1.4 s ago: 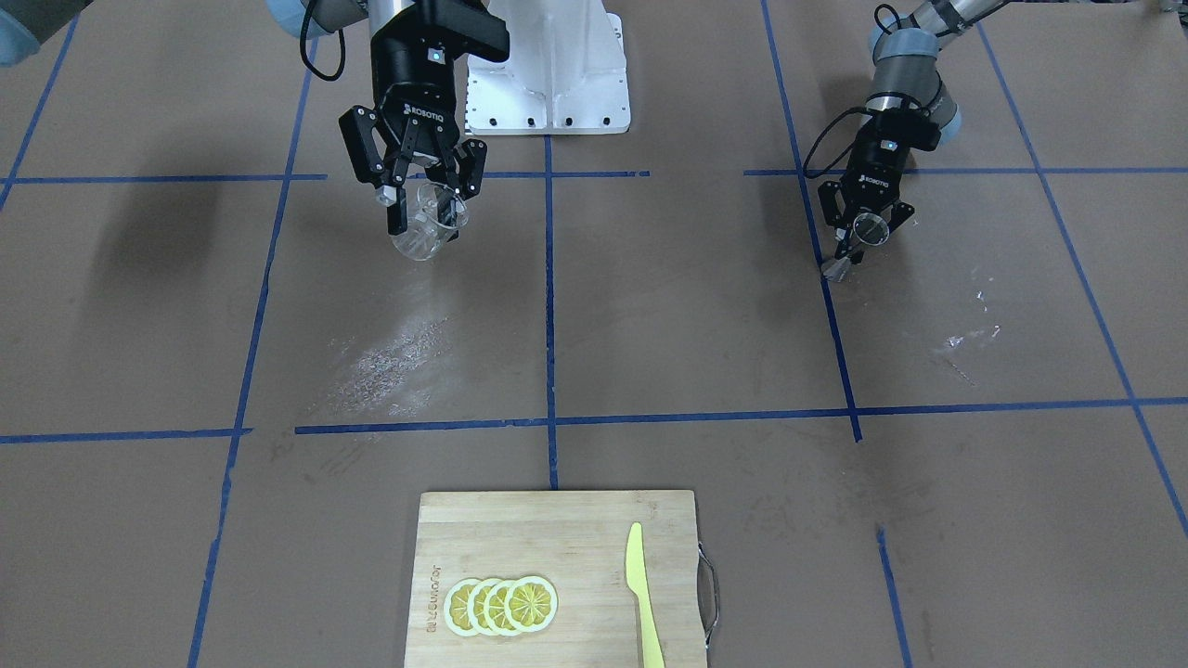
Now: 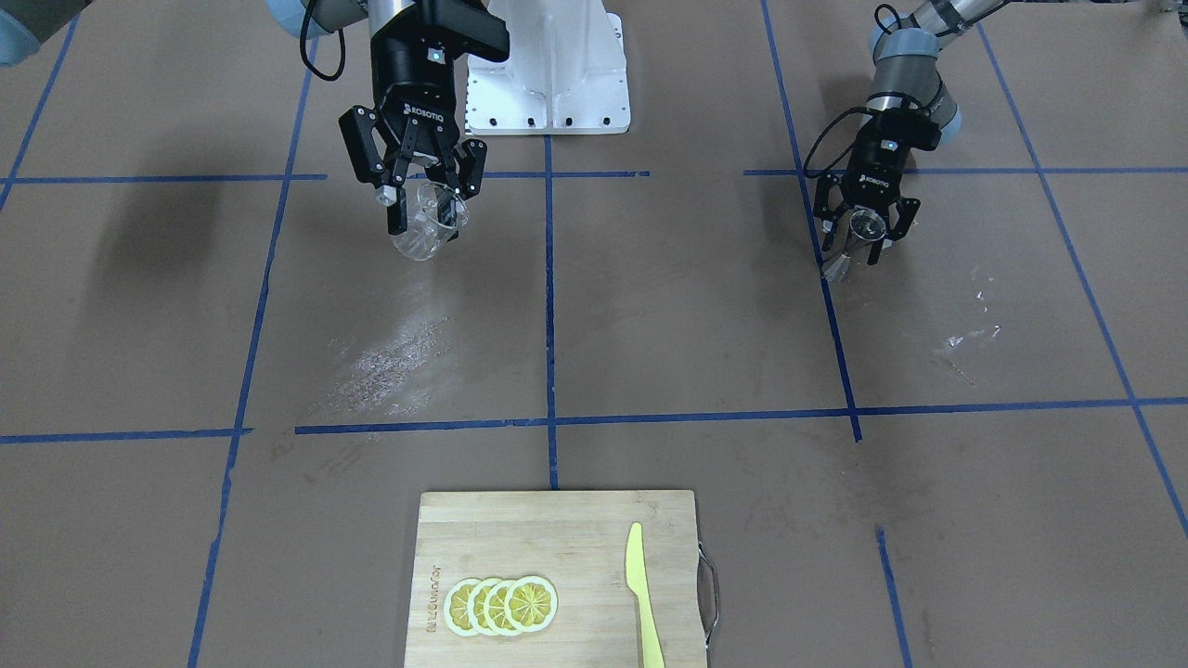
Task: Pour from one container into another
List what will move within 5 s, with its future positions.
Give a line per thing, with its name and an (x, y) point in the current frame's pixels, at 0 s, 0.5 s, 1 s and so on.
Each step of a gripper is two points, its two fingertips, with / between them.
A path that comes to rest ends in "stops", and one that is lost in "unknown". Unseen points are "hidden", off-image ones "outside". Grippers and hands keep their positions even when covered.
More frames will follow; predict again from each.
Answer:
clear glass cup: (425, 221) (425, 221) (425, 221) (425, 221) (425, 221) (425, 221) (425, 221) (424, 221) (423, 221) (388, 231) (337, 246)
robot's left gripper: (867, 265)/(831, 254) (890, 254)/(829, 235) (900, 230)/(836, 210) (929, 233)/(857, 208) (1000, 288)/(919, 260) (1163, 335)/(1066, 303) outside outside outside outside outside
robot's right gripper: (446, 240)/(402, 234) (446, 239)/(402, 233) (447, 239)/(402, 233) (447, 239)/(403, 232) (447, 239)/(403, 233) (446, 240)/(402, 234) (446, 241)/(402, 234) (444, 241)/(400, 235) (445, 240)/(400, 234) (436, 239)/(389, 237) (361, 263)/(313, 262)

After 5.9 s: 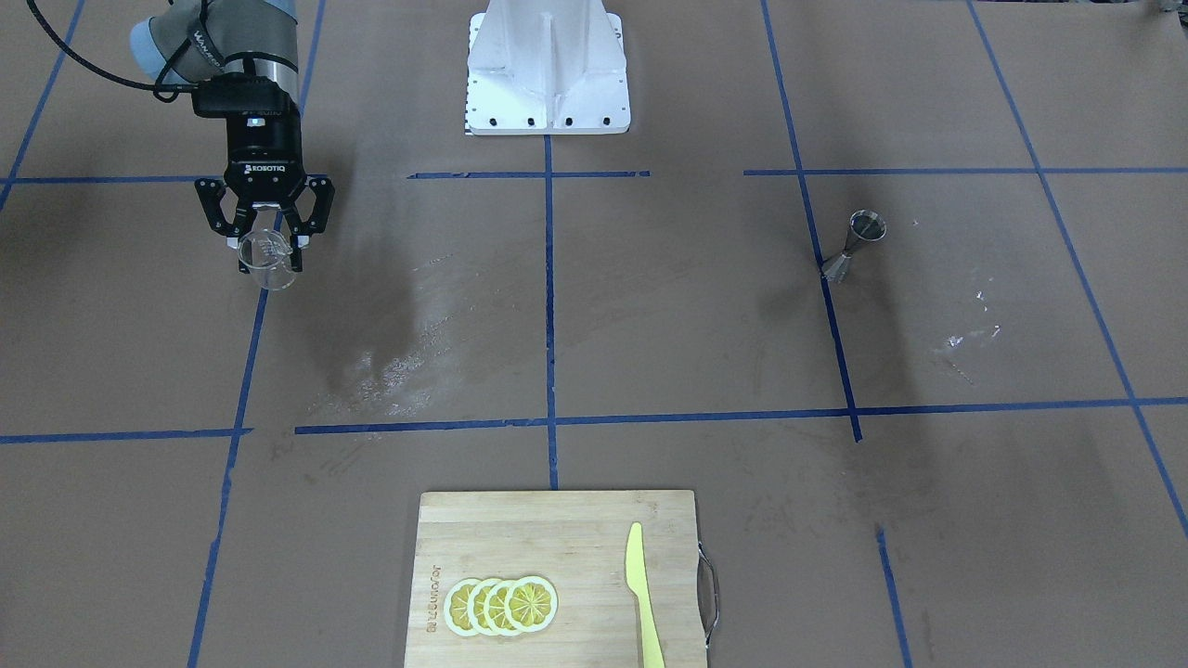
clear glass cup: (269, 256) (268, 263) (260, 272) (248, 284) (239, 289) stops
robot's right gripper: (294, 272)/(250, 273) (293, 271)/(253, 273) (281, 289)/(242, 290) (271, 299)/(234, 300) (256, 300)/(219, 301) (257, 298)/(220, 299) (266, 294)/(216, 296) (277, 286)/(210, 289) (274, 285)/(205, 288) (260, 269)/(185, 271) (242, 285)/(162, 289)

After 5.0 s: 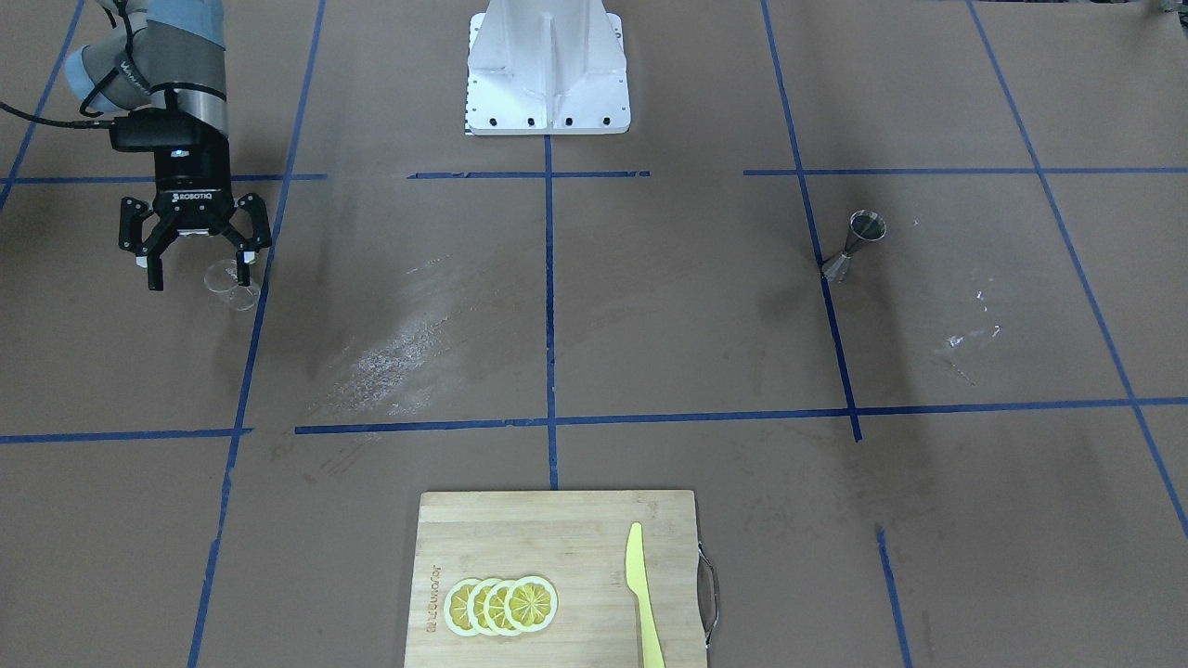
robot's right gripper: (240, 287)/(160, 291) (154, 340)/(67, 345) outside outside outside outside stops

